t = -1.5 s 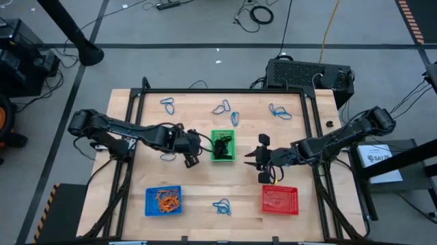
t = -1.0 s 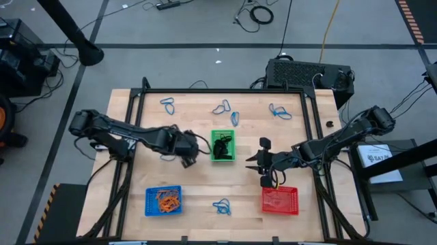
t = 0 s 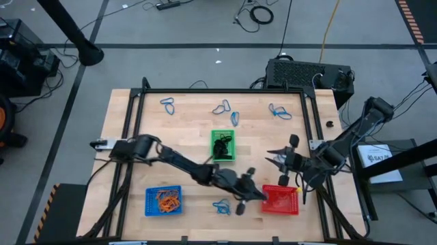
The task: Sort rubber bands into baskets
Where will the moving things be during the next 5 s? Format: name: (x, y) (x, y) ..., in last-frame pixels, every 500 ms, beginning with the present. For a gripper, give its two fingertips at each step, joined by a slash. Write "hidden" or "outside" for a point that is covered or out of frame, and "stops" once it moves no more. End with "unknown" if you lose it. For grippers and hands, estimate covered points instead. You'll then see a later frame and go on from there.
blue rubber band: (266, 195) (271, 199) (275, 203) (272, 197) stops
robot's left gripper: (267, 199)/(267, 199) (277, 205)/(277, 205) (277, 201)/(276, 207) (273, 196)/(271, 202) (246, 165)/(245, 172) (223, 109)/(225, 114) (223, 106)/(224, 110) (220, 110)/(222, 114) (223, 106)/(223, 106) (243, 133)/(243, 133) (259, 181)/(259, 181)

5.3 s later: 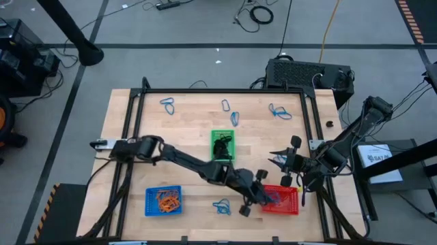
robot's left gripper: (272, 202)/(272, 202) (277, 197)/(277, 197) (276, 200)/(275, 201) (275, 201)/(272, 208) (262, 196)/(259, 203) (222, 199)/(220, 206) (220, 206)/(218, 214) (217, 205)/(216, 212) (217, 202)/(216, 209) (215, 203)/(215, 204) (232, 206)/(232, 206)
robot's right gripper: (269, 159)/(270, 153) (268, 159)/(270, 153) (268, 159)/(270, 153) (268, 159)/(270, 153) (268, 159)/(270, 153) (264, 170)/(265, 165) (259, 186)/(258, 180) (255, 187)/(254, 181) (254, 187)/(253, 182) (255, 187)/(253, 182) (255, 191)/(253, 185)

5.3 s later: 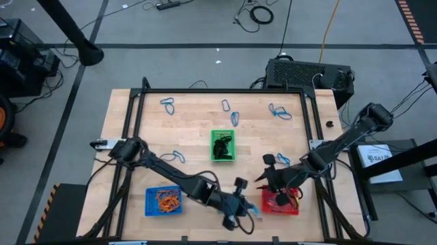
blue rubber band: (255, 211) (272, 202) (274, 199) (273, 201) stops
robot's left gripper: (252, 207)/(252, 207) (273, 200)/(273, 200) (273, 196)/(272, 196) (272, 193)/(271, 199) (264, 188)/(262, 196) (211, 173)/(211, 180) (185, 136)/(186, 143) (171, 105)/(176, 109) (172, 109)/(177, 112) (174, 114)/(176, 116) (177, 112)/(177, 112)
robot's right gripper: (256, 188)/(255, 182) (263, 172)/(263, 167) (263, 172)/(263, 166) (263, 172)/(263, 166) (263, 172)/(263, 166) (263, 172)/(263, 166) (263, 172)/(263, 166) (263, 171)/(264, 165) (264, 169)/(264, 163) (264, 165)/(264, 159) (264, 165)/(265, 160)

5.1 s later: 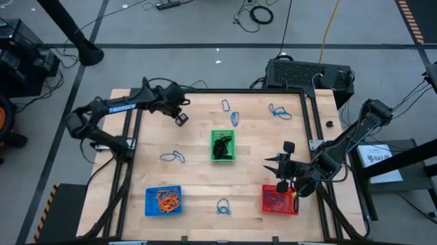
blue rubber band: hidden hidden (226, 169) (242, 182) (257, 192) (265, 196) (273, 199) stops
robot's left gripper: (180, 112)/(180, 112) (205, 130)/(205, 130) (217, 160)/(217, 160) (242, 191)/(242, 191) (269, 203)/(269, 203) (276, 205)/(276, 205) (274, 200)/(273, 206) (270, 193)/(269, 200) (256, 181)/(255, 188) (269, 146)/(268, 153) (280, 135)/(280, 141)
robot's right gripper: (264, 165)/(265, 160) (264, 165)/(265, 159) (264, 165)/(265, 159) (264, 165)/(265, 159) (264, 165)/(266, 159) (265, 165)/(266, 159) (265, 165)/(266, 159) (265, 165)/(266, 159) (269, 160)/(270, 155) (286, 143)/(289, 139) (289, 139)/(293, 135)

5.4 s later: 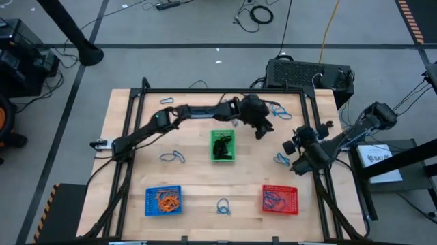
blue rubber band: (273, 110) (273, 110) (273, 110) hidden hidden hidden (235, 148) (231, 165) (233, 168) stops
robot's left gripper: (273, 125)/(274, 129) (231, 115)/(232, 120) (221, 120)/(223, 126) (221, 142)/(222, 148) (221, 142)/(222, 149) (228, 148)/(229, 155) (233, 158)/(233, 165) (236, 170)/(235, 176) (236, 166)/(235, 173) (236, 165)/(235, 171) (236, 169)/(236, 169)
robot's right gripper: (294, 129)/(299, 127) (284, 116)/(289, 114) (278, 111)/(282, 109) (273, 115)/(276, 113) (274, 113)/(274, 113) (257, 118)/(257, 118) (237, 155)/(237, 155) (238, 169)/(238, 169) stops

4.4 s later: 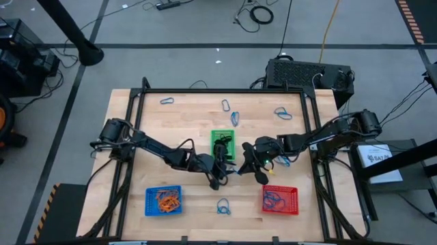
blue rubber band: (234, 171) (234, 171) (234, 167) (251, 185) (268, 202) (274, 199) stops
robot's left gripper: (236, 165)/(235, 171) (236, 168)/(236, 169) (236, 169)/(236, 169) (241, 191)/(241, 192) (271, 201)/(271, 201) (277, 194)/(276, 195) (275, 192)/(274, 198) (273, 193)/(271, 201) (235, 202)/(232, 209) (227, 192)/(225, 199) (226, 197)/(225, 200)
robot's right gripper: (238, 173)/(238, 173) (238, 173)/(238, 173) (237, 164)/(237, 160) (253, 154)/(254, 149) (266, 146)/(269, 142) (273, 140)/(276, 136) (272, 142)/(275, 137) (271, 142)/(274, 137) (260, 151)/(263, 146) (257, 154)/(259, 148) (257, 154)/(259, 149)

